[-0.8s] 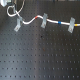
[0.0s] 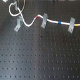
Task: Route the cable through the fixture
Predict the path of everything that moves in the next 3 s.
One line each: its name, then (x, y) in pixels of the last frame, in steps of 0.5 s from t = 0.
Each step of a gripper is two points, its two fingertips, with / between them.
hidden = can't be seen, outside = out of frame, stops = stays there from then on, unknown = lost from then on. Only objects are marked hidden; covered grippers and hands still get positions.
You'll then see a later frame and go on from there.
white cable with colored bands: (36, 18) (36, 18) (36, 19) (36, 19) (35, 20) stops
robot gripper: (16, 10)/(18, 9) (16, 12)/(18, 11) (16, 13)/(18, 12) (16, 14)/(17, 13) (16, 15)/(17, 13) (17, 18)/(19, 16) (16, 19)/(17, 17)

